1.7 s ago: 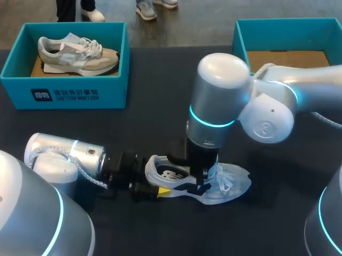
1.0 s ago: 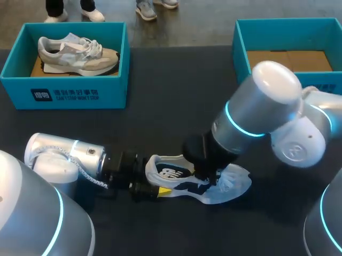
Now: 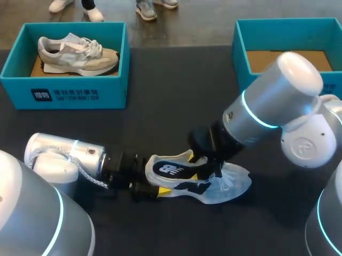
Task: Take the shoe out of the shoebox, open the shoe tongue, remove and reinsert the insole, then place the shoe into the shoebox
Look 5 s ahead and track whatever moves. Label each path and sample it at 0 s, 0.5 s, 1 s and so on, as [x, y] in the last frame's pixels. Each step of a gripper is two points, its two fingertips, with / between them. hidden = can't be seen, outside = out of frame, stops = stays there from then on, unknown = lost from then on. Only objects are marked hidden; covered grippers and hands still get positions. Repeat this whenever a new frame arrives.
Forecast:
black insole with white logo: [194, 176] [194, 176] [194, 175] [194, 175] [194, 175] [194, 175] [194, 175] [193, 175] [191, 172] [185, 162] [178, 147]
robot's right gripper: [194, 178]/[192, 165] [191, 174]/[189, 162] [186, 166]/[182, 154] [178, 168]/[174, 158] [176, 170]/[173, 160] [175, 173]/[172, 164] [176, 174]/[173, 165] [175, 171]/[174, 165] [170, 164]/[170, 163] [166, 149]/[166, 148] [162, 133]/[162, 132]

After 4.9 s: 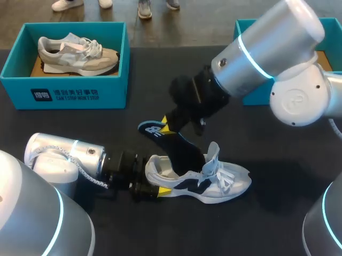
black insole with white logo: [179, 150] [174, 135] [169, 117] [174, 102] [187, 100] [194, 90] [204, 83] [226, 83] [245, 85] [251, 92] [254, 101]
robot's right gripper: [162, 132]/[161, 131] [162, 130]/[162, 129] [152, 96]/[152, 95] [161, 84]/[161, 83] [187, 77]/[187, 76] [193, 60]/[193, 59] [205, 51]/[205, 51] [226, 51]/[226, 51] [252, 42]/[251, 42] [256, 60]/[256, 59] [265, 75]/[265, 74]

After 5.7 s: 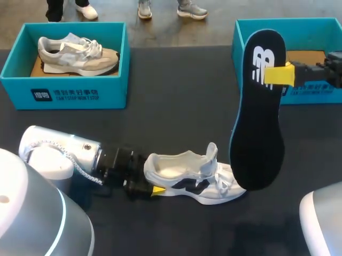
white sneaker with black side logo: [196, 179] [194, 179] [194, 179] [194, 179] [194, 179] [194, 179] [194, 179] [194, 179] [193, 178] [190, 175] [187, 172]
robot's left gripper: [168, 166]/[165, 190] [162, 164]/[157, 188] [151, 161]/[146, 185] [142, 152]/[134, 177] [140, 148]/[129, 173] [147, 148]/[137, 173] [157, 142]/[149, 167] [177, 139]/[170, 165] [187, 142]/[184, 166] [192, 153]/[190, 163] [188, 157]/[188, 158]

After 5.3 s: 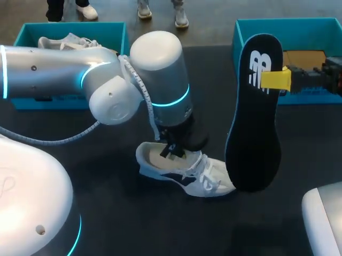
white sneaker with black side logo: [185, 170] [175, 171] [169, 171] [169, 169] [176, 171] [181, 171] stops
robot's left gripper: [184, 155]/[183, 156] [179, 154]/[178, 154] [172, 157]/[171, 157] [178, 158]/[177, 158] [186, 158]/[184, 158] [193, 161]/[187, 161] [210, 148]/[183, 152] [202, 120]/[174, 131] [184, 111]/[159, 128] [177, 106]/[157, 127] [170, 100]/[157, 120]

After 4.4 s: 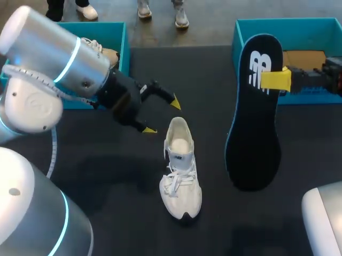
black insole with white logo: [255, 117] [254, 116] [249, 107] [234, 86] [231, 68] [227, 69] [222, 74] [221, 73] [210, 80] [205, 80] [204, 79]
robot's left gripper: [179, 109]/[157, 129] [172, 100]/[157, 121] [160, 94]/[157, 114] [151, 86]/[158, 104] [151, 83]/[158, 100] [152, 81]/[159, 98] [157, 75]/[163, 92] [159, 74]/[164, 92] [164, 73]/[169, 91] [167, 75]/[170, 91] [181, 69]/[184, 86]
robot's right gripper: [261, 82]/[261, 82] [262, 82]/[261, 82] [256, 69]/[256, 70] [238, 47]/[238, 48] [232, 26]/[232, 26] [223, 31]/[223, 31] [216, 39]/[216, 39] [215, 38]/[215, 38] [203, 47]/[203, 47] [197, 46]/[197, 47] [197, 46]/[197, 47]

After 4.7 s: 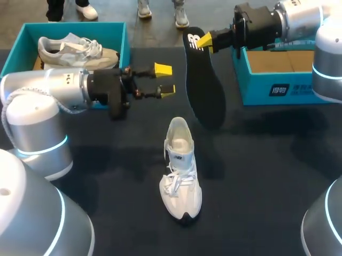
black insole with white logo: [204, 79] [204, 79] [204, 79] [205, 79] [206, 78] [203, 79] [200, 81] [195, 84] [190, 88] [181, 87] [172, 86]
robot's left gripper: [171, 72]/[174, 88] [185, 69]/[187, 86] [197, 71]/[198, 82] [200, 72]/[200, 79] [203, 74]/[203, 77] [206, 75]/[206, 76] [202, 76]/[202, 77] [186, 84]/[186, 85] [186, 85]/[186, 86] [186, 84]/[186, 85] [174, 82]/[174, 83]
robot's right gripper: [197, 46]/[197, 47] [197, 46]/[197, 47] [197, 46]/[197, 47] [197, 46]/[197, 46] [197, 46]/[197, 46] [197, 45]/[197, 46] [199, 37]/[203, 56] [212, 44]/[223, 65] [204, 44]/[226, 62] [185, 46]/[216, 58] [175, 49]/[204, 61]

